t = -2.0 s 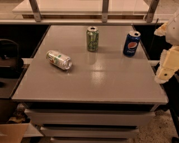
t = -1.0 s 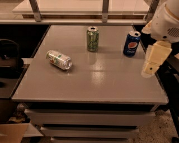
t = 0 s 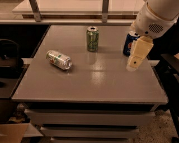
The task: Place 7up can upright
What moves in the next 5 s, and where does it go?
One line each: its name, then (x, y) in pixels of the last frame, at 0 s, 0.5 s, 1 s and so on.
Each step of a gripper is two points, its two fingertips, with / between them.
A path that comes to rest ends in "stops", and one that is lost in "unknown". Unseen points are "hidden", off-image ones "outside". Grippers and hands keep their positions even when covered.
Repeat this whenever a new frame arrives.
robot gripper with cream fingers: (131, 69)/(130, 28) (113, 60)/(116, 22) (91, 50)/(100, 15) (73, 46)/(88, 15) (63, 46)/(82, 17) (57, 49)/(79, 22) (52, 51)/(76, 26) (48, 56)/(75, 33) (47, 61)/(71, 39) (47, 65)/(66, 46) (47, 69)/(62, 52)

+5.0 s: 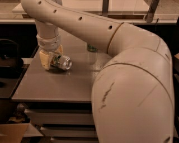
silver and green 7up can: (59, 60) (59, 61) (57, 59) (55, 53) (54, 50) (52, 49) (50, 49) (48, 50) (46, 50) (45, 52) (46, 53)
robot gripper with cream fingers: (47, 69)/(62, 52) (49, 68)/(61, 53) (47, 65)/(59, 51) (45, 59)/(57, 44) (42, 56)/(55, 41) (39, 55)/(50, 40) (36, 53)/(46, 38) (34, 53)/(44, 37) (32, 53)/(43, 37) (33, 53)/(43, 38) (34, 54)/(44, 39)

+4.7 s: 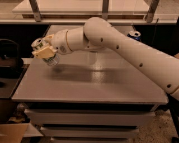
silver and green 7up can: (46, 52) (46, 53) (47, 53) (48, 53) (48, 53) (49, 54) (50, 55) (50, 54) (51, 55) (53, 56) (53, 56)
robot gripper with cream fingers: (33, 53)/(43, 38) (34, 54)/(44, 39) (35, 54)/(45, 39) (36, 54)/(46, 39) (37, 54)/(47, 39) (38, 54)/(48, 40) (39, 55)/(49, 41) (39, 54)/(49, 40) (39, 60)/(50, 38) (40, 66)/(53, 36) (43, 66)/(56, 35)

